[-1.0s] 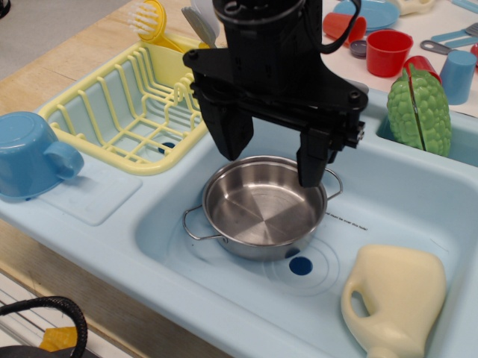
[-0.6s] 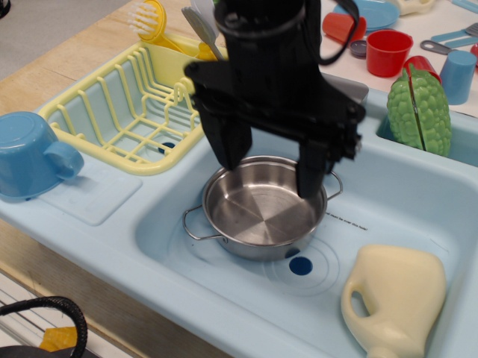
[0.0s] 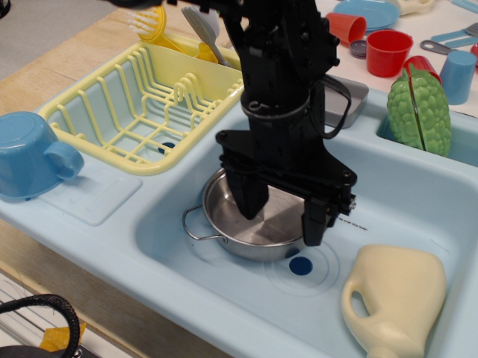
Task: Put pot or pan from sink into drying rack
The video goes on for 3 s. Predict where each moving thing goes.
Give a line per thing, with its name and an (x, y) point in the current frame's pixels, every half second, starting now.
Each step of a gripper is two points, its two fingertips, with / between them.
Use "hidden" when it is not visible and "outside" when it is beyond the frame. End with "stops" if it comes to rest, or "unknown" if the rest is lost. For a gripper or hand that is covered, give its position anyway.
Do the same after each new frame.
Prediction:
stainless steel pot: (264, 207) (264, 207) (263, 207) (261, 184) (243, 106) (170, 62) (125, 74)
black robot gripper: (250, 218)/(312, 245) (269, 232)/(314, 258) (293, 242)/(313, 260) (298, 206)/(312, 220) (289, 135)/(300, 147) (203, 84)/(212, 95) (149, 91)/(158, 103)

